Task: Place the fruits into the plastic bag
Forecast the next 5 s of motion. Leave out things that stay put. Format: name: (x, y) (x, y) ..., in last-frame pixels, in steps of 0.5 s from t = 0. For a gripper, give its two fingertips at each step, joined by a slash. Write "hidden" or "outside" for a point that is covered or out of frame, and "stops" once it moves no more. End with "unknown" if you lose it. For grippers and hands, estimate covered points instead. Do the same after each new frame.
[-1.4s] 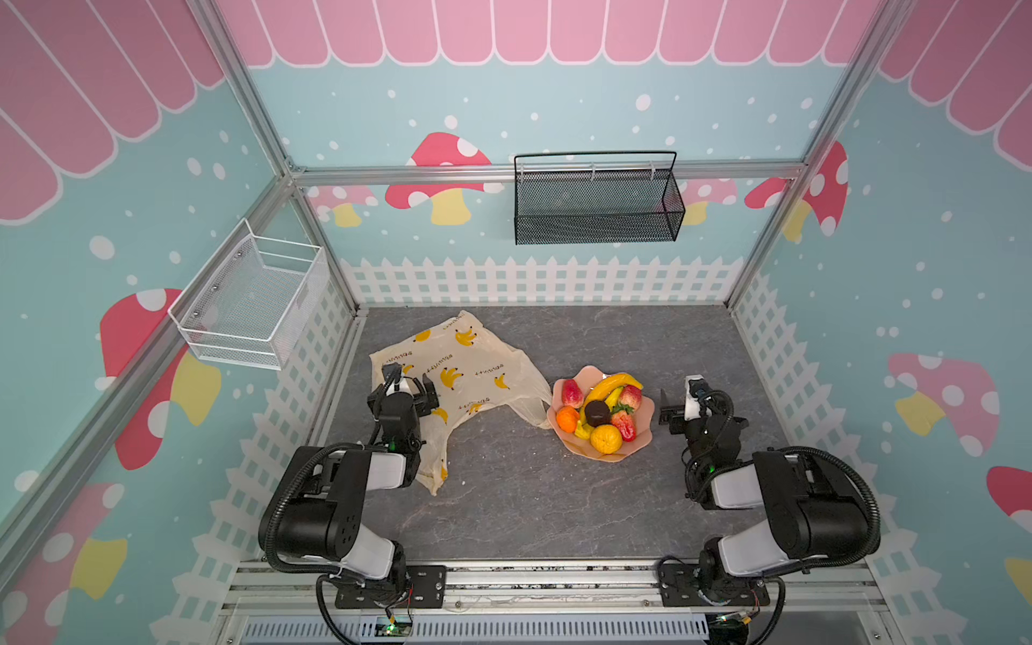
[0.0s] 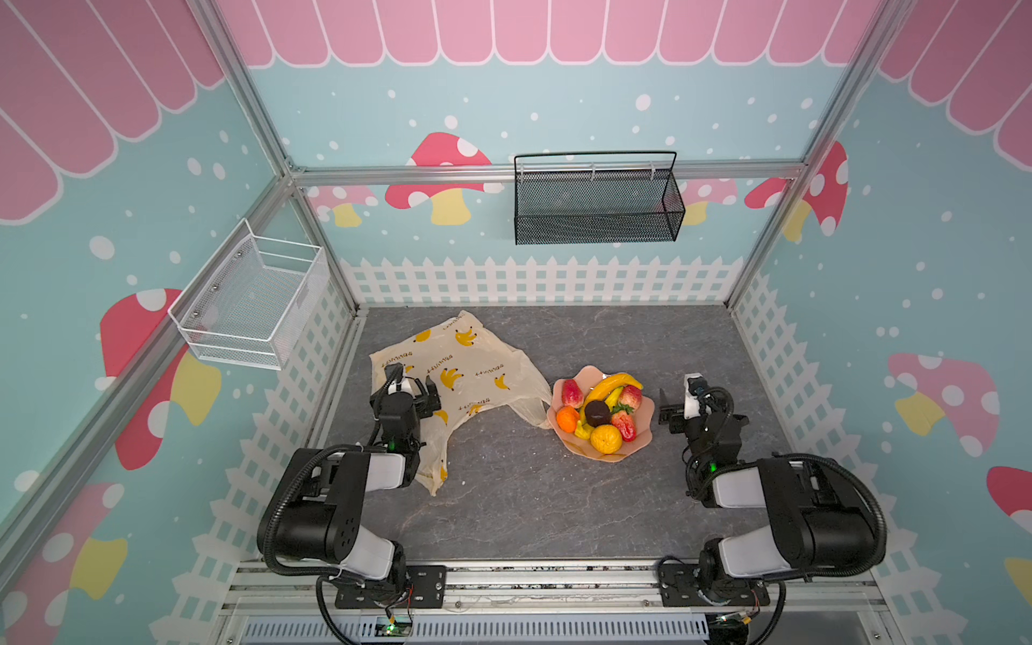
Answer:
plastic bag with banana print: (456, 381) (456, 381) (456, 381) (456, 381) (456, 381) (456, 382) (455, 387) (454, 396) (451, 412) (448, 434) (445, 449)
robot's left gripper: (389, 385)/(428, 378) (375, 356)/(420, 350) (437, 352)/(477, 363) (454, 394)/(485, 411) (447, 405)/(470, 422) (449, 410)/(452, 412) (454, 392)/(454, 392) (459, 384)/(459, 384) (463, 388)/(463, 388) (472, 406)/(472, 406) (470, 419)/(470, 419)
robot's right gripper: (662, 391)/(704, 386) (673, 374)/(718, 370) (648, 380)/(683, 380) (636, 392)/(664, 394) (635, 394)/(663, 398) (633, 396)/(660, 401) (627, 404)/(652, 409) (597, 427)/(628, 427) (596, 434)/(629, 434) stops

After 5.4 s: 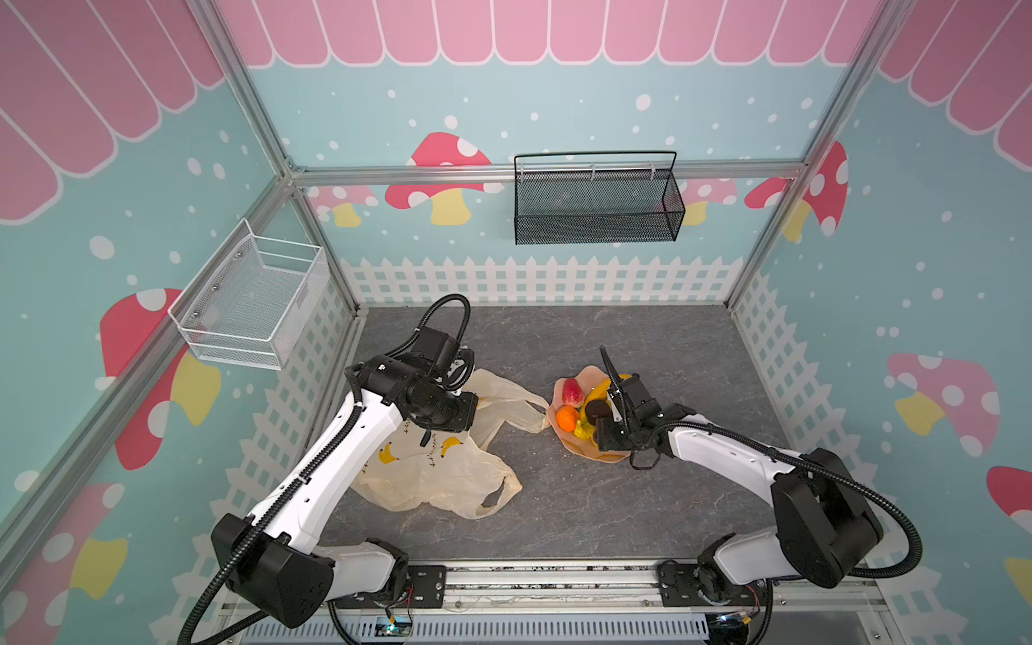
plastic bag with banana print: (445, 451) (445, 451) (444, 451) (442, 451) (442, 458) (443, 456) (447, 448) (460, 438) (464, 443) (461, 454) (460, 460)
yellow-orange citrus fruit: (606, 437) (605, 407) (593, 387) (538, 404) (506, 427) hidden hidden hidden hidden hidden hidden
robot's left gripper: (470, 422)/(470, 422) (469, 422)/(469, 422) (467, 422)/(467, 422) (468, 415)/(468, 415) (464, 409)/(464, 409) (467, 403)/(467, 403) (462, 396)/(462, 396) (476, 399)/(476, 399) (482, 403)/(482, 403) (479, 405)/(479, 405) (477, 412)/(477, 412)
robot's right gripper: (595, 437)/(618, 437) (600, 431)/(621, 431) (592, 385)/(612, 383) (526, 410)/(541, 403) (499, 437)/(512, 427) (484, 454)/(496, 441) (492, 457)/(504, 443) (469, 446)/(481, 432) (451, 446)/(461, 434) (450, 469)/(454, 460) (459, 489)/(460, 482)

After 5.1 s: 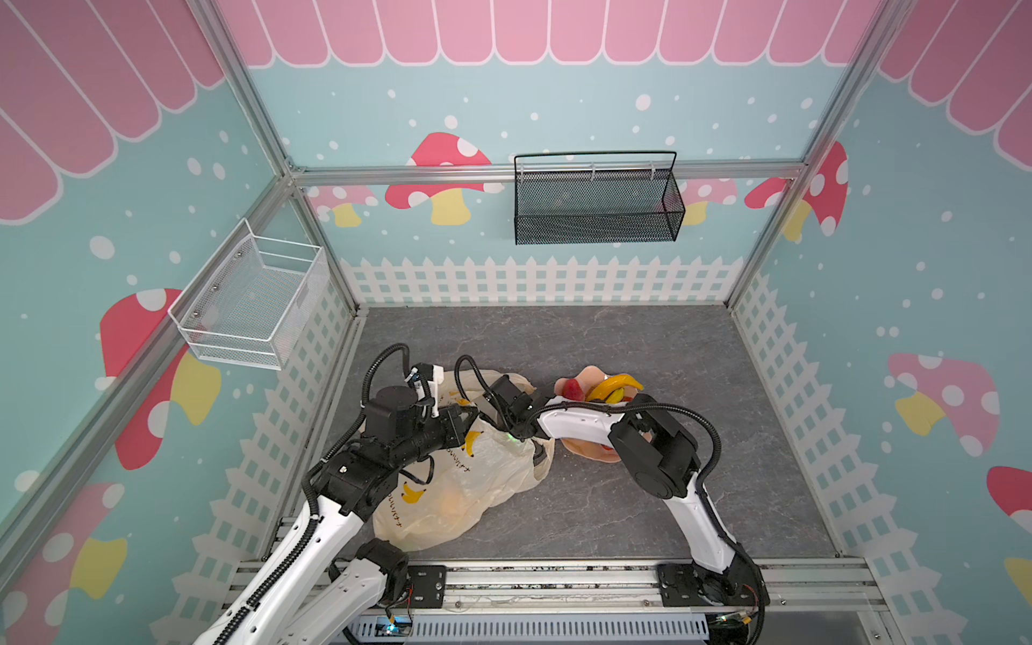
plastic bag with banana print: (460, 460) (466, 453) (476, 447) (492, 443) (508, 439) (518, 439) stops
robot's left gripper: (477, 412)/(477, 411) (476, 408)/(476, 408) (485, 375)/(485, 375) (483, 379)/(483, 379) (474, 393)/(474, 393) (482, 389)/(499, 385) (529, 412)/(553, 404) (527, 405)/(551, 398) (531, 411)/(538, 409) (528, 412)/(528, 412) (523, 416)/(523, 416)
robot's right gripper: (460, 489)/(460, 482) (463, 481)/(468, 473) (478, 441)/(490, 429) (493, 418)/(511, 405) (510, 411)/(531, 397) (515, 419)/(536, 408) (513, 418)/(533, 407) (514, 420)/(534, 409) (515, 420)/(535, 409) (515, 419)/(536, 408) (538, 383)/(563, 374)

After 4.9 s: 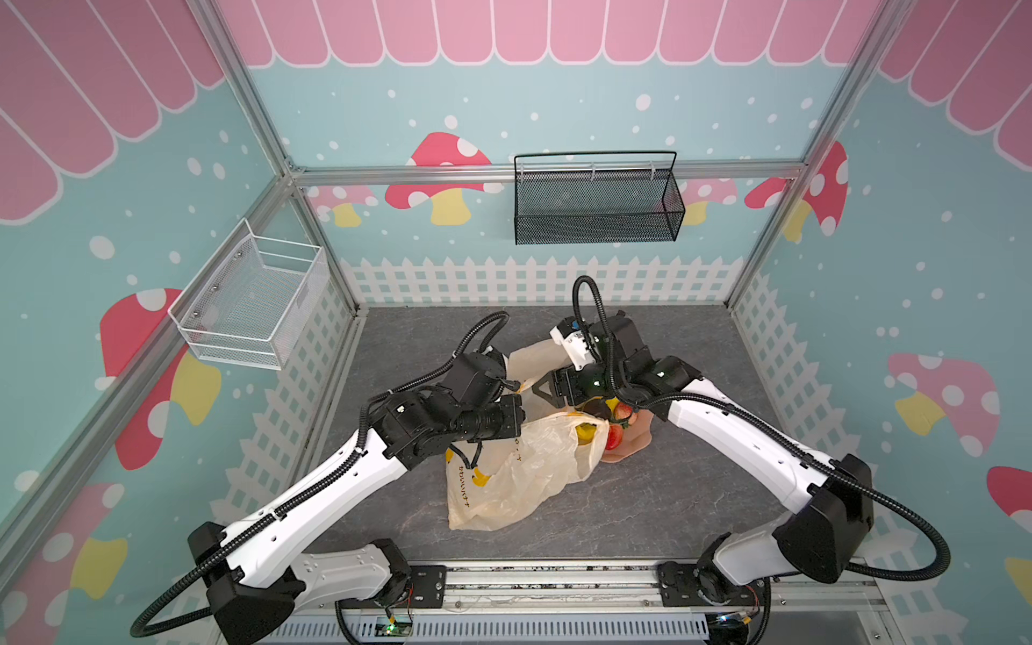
red strawberry: (611, 434) (611, 434) (611, 434) (611, 434) (611, 434) (610, 435) (611, 431) (615, 422) (618, 401) (609, 375) (580, 394)
robot's right gripper: (533, 389)/(558, 379) (553, 371)/(578, 364) (621, 342)/(649, 343) (609, 415)/(634, 420) (599, 422)/(622, 426) (596, 431)/(621, 432) (600, 434)/(621, 434) (602, 420)/(622, 419) (624, 397)/(646, 398) (601, 369)/(618, 369) (554, 397)/(568, 393)

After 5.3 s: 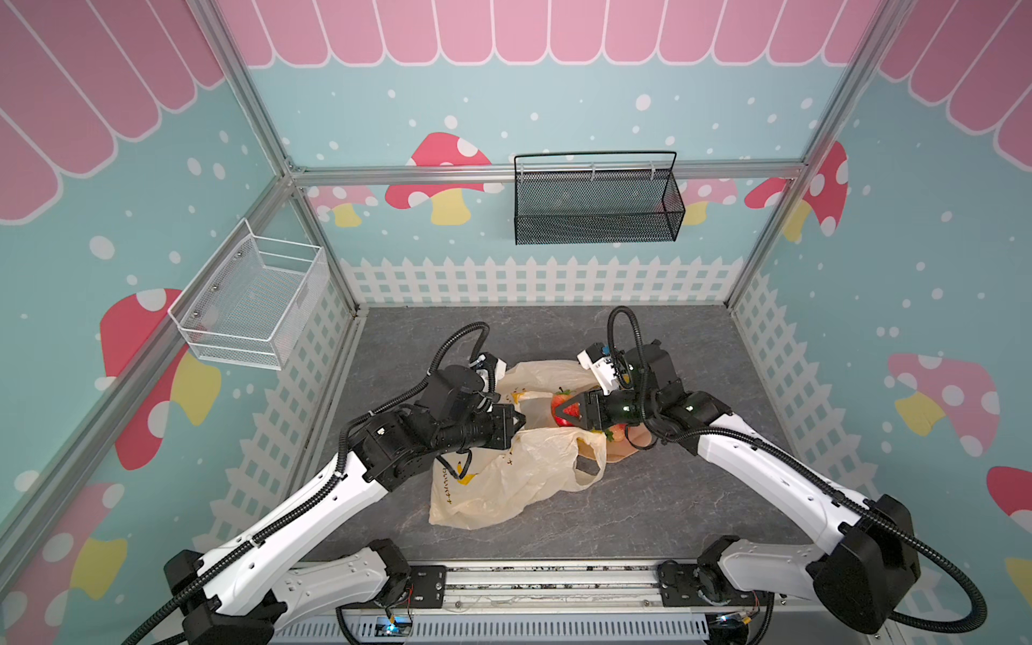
red strawberry: (566, 410) (566, 426) (571, 443) (569, 464) hidden hidden hidden hidden hidden hidden hidden
robot's right gripper: (556, 409)/(570, 405) (558, 431)/(570, 426) (559, 447)/(571, 439) (561, 467)/(573, 459) (553, 470)/(565, 461) (531, 458)/(542, 450) (511, 457)/(520, 450) (501, 468)/(514, 457) (505, 468)/(521, 455) (521, 458)/(540, 445) (544, 441)/(565, 428)

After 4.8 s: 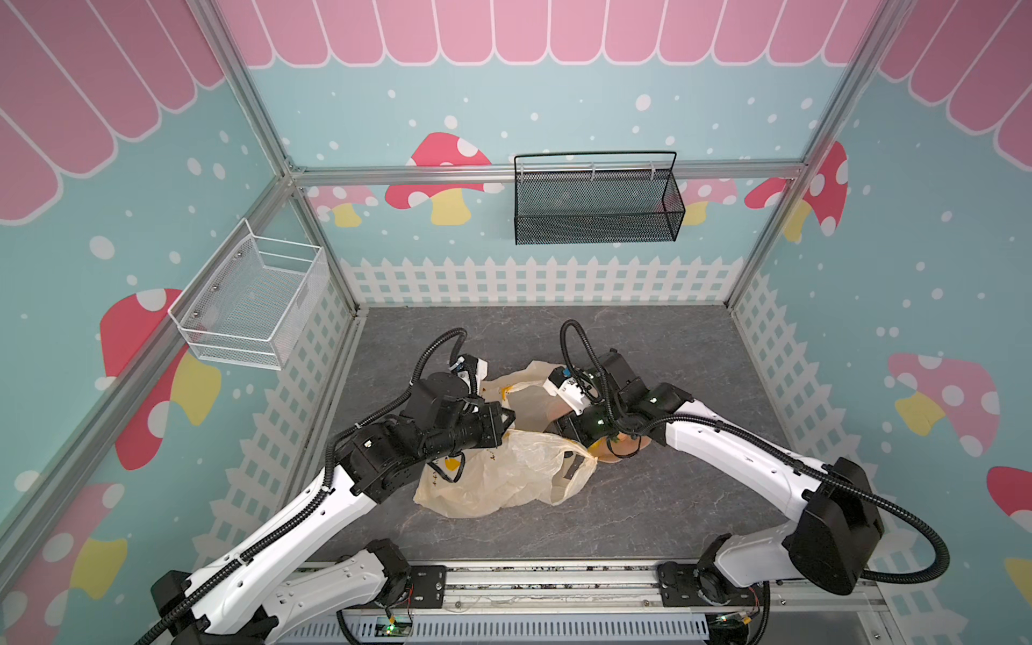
pink peach with green leaf: hidden (619, 427) (619, 427) (619, 428) (619, 430) (620, 430) (621, 428) (620, 426) (619, 415) (632, 392) (639, 341)
robot's left gripper: (513, 415)/(513, 415) (512, 415)/(512, 415) (507, 413)/(507, 413) (501, 413)/(501, 413) (486, 416)/(486, 416) (479, 419)/(480, 419) (480, 419)/(480, 419) (482, 420)/(482, 420) (482, 420)/(482, 420) (484, 419)/(484, 419) (493, 416)/(493, 416)
robot's right gripper: (536, 446)/(557, 433) (557, 428)/(578, 417) (573, 408)/(594, 398) (612, 369)/(640, 369) (622, 412)/(648, 419) (612, 429)/(638, 433) (605, 430)/(632, 432) (606, 431)/(630, 431) (607, 422)/(626, 423) (614, 402)/(633, 402) (639, 338)/(659, 338)

